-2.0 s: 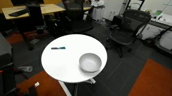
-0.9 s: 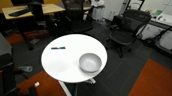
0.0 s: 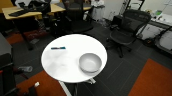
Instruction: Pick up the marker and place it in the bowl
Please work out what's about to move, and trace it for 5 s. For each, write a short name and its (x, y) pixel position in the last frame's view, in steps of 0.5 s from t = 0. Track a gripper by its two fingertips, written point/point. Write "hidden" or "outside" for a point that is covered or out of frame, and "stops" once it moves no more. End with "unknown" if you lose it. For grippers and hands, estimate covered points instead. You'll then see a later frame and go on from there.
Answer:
teal-capped marker: (58, 48) (58, 48) (58, 48) (58, 48) (58, 48) (58, 48) (58, 48) (58, 48) (60, 47) (63, 46) (65, 43)
gripper: (49, 32)/(47, 26) (51, 34)/(50, 29) (55, 39)/(55, 33) (54, 42)/(56, 37) (54, 45)/(57, 39) (56, 47)/(58, 42) (57, 49)/(59, 44) (59, 49)/(60, 47) (60, 48)/(61, 47) (64, 47)/(64, 46) (66, 44)/(66, 42)

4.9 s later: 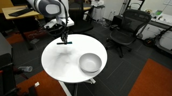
teal-capped marker: (64, 43) (67, 40) (74, 42) (81, 45) (87, 49) (90, 53) (93, 56) (90, 65) stops
gripper: (66, 44)/(66, 43) (68, 41)/(69, 40) (75, 43)/(76, 42) (82, 46)/(83, 45) (88, 50)/(88, 49) (92, 54)/(92, 53) (94, 57)/(94, 56) (95, 59)/(95, 54) (96, 56)/(95, 48) (92, 48)/(90, 40) (83, 43)/(81, 36)

